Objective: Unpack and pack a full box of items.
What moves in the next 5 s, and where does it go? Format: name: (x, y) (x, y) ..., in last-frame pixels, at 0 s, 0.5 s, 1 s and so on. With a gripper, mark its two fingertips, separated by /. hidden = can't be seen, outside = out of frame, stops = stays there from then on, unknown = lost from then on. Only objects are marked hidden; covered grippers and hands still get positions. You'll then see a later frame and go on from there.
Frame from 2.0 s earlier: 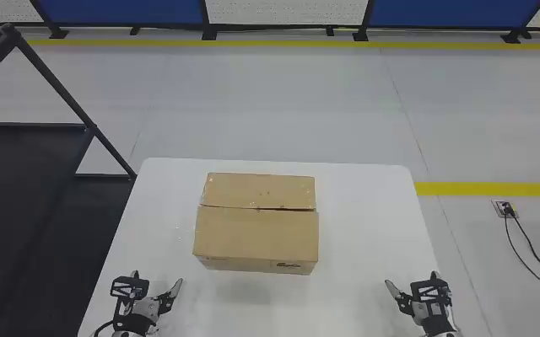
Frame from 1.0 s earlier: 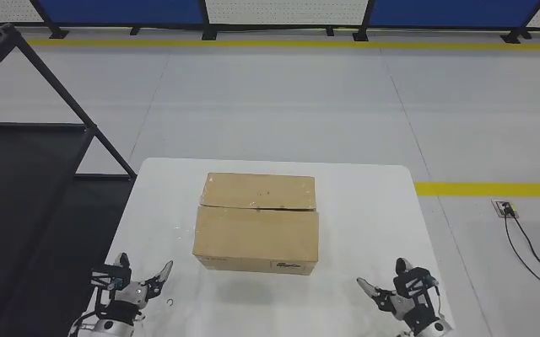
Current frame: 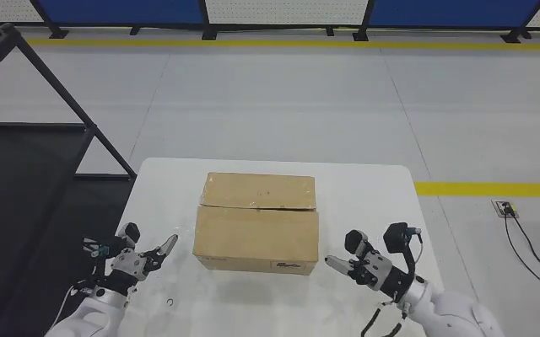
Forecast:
robot's left gripper: (129, 225)/(178, 238) (125, 223)/(171, 233) (131, 221)/(177, 232) (128, 218)/(174, 228) (138, 229)/(184, 237) (156, 228)/(201, 240) (157, 232)/(202, 245) (150, 229)/(196, 240) (169, 241)/(206, 273) (179, 251)/(214, 285) (176, 249)/(213, 281)
robot's right gripper: (325, 264)/(348, 236) (309, 236)/(320, 221) (342, 274)/(323, 237) (326, 267)/(331, 236) (315, 244)/(325, 223) (313, 246)/(323, 226) (322, 253)/(317, 229) (343, 302)/(320, 255) (323, 323)/(320, 282) (334, 277)/(329, 243) (327, 268)/(321, 244)

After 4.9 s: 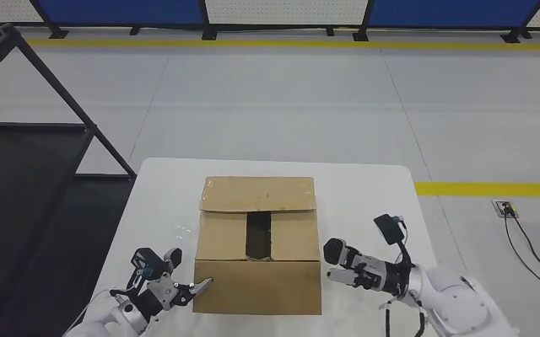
robot's left gripper: (176, 249)/(213, 281) (176, 249)/(213, 281) (176, 249)/(213, 281) (176, 249)/(213, 281) (176, 249)/(213, 281) (176, 249)/(213, 281) (176, 249)/(213, 281) (176, 249)/(213, 281) (159, 245)/(196, 277) (126, 240)/(164, 258) (132, 241)/(169, 258)
robot's right gripper: (331, 277)/(326, 246) (307, 211)/(308, 224) (298, 172)/(299, 186) (295, 143)/(306, 159) (293, 134)/(301, 158) (278, 131)/(293, 159) (277, 137)/(296, 164) (270, 123)/(281, 148) (237, 166)/(254, 184) (234, 189)/(258, 207) (230, 184)/(244, 208)

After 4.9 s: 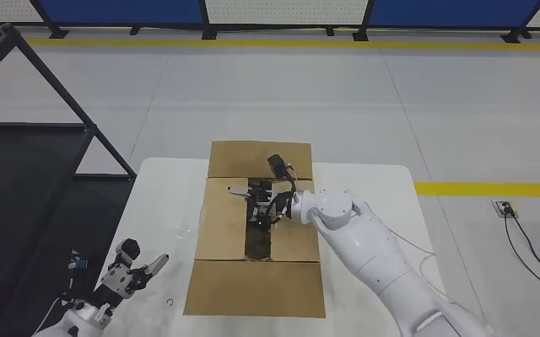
green-handled wrench: (262, 226) (262, 226) (262, 226) (262, 226) (262, 226) (262, 226) (262, 226) (264, 226) (269, 226) (273, 226) (278, 226)
robot's left gripper: (130, 241)/(168, 258) (143, 238)/(183, 259) (155, 231)/(200, 255) (157, 222)/(202, 241) (124, 237)/(168, 243) (126, 251)/(169, 252) (112, 245)/(157, 245) (74, 212)/(130, 221) (193, 188)/(238, 213) (236, 201)/(271, 224) (264, 211)/(288, 218)
robot's right gripper: (229, 187)/(246, 210) (225, 176)/(232, 201) (208, 178)/(213, 202) (197, 180)/(201, 204) (225, 159)/(223, 183) (243, 152)/(238, 176) (251, 154)/(244, 176) (277, 151)/(265, 170) (341, 171)/(321, 180) (367, 183)/(344, 190) (375, 192)/(347, 195)

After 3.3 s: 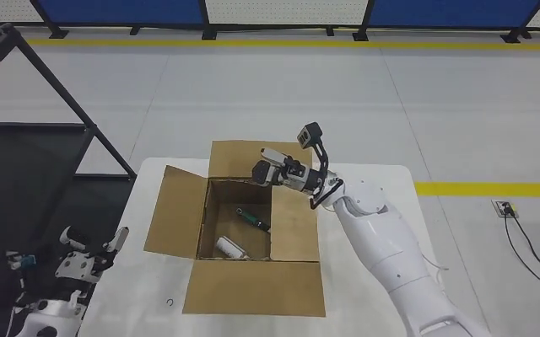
green-handled wrench: (262, 226) (267, 226) (271, 226) (276, 226) (280, 226) (285, 226) (289, 226) (294, 226) (298, 226) (303, 226) (307, 226)
robot's left gripper: (75, 228)/(128, 230) (138, 193)/(191, 217) (237, 205)/(272, 228) (248, 206)/(277, 221) (271, 216)/(294, 211) (271, 218)/(294, 211) (287, 204)/(308, 204) (316, 195)/(346, 204) (345, 208)/(380, 216) (345, 198)/(376, 206) (263, 163)/(289, 178)
robot's right gripper: (265, 151)/(254, 171) (311, 159)/(295, 172) (367, 183)/(345, 190) (366, 184)/(341, 190) (395, 201)/(364, 202) (391, 204)/(360, 205) (397, 226)/(359, 217) (414, 258)/(364, 235) (422, 276)/(372, 248) (383, 244)/(364, 239) (375, 236)/(363, 240)

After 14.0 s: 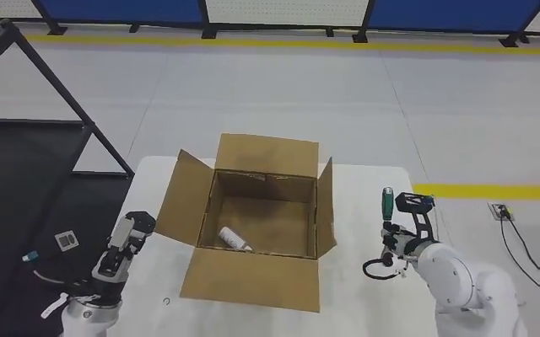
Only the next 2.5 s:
green-handled wrench: (387, 226) (380, 229) (381, 234) (380, 237) stops
robot's left gripper: (146, 215)/(128, 221) (148, 217)/(132, 223) (147, 218)/(131, 224) (149, 217)/(134, 223) (139, 215)/(121, 222) (93, 225)/(65, 229)
robot's right gripper: (386, 230)/(388, 230) (377, 234)/(379, 234) (380, 240)/(381, 240) (376, 242)/(382, 243) (372, 228)/(389, 231) (344, 202)/(402, 188)

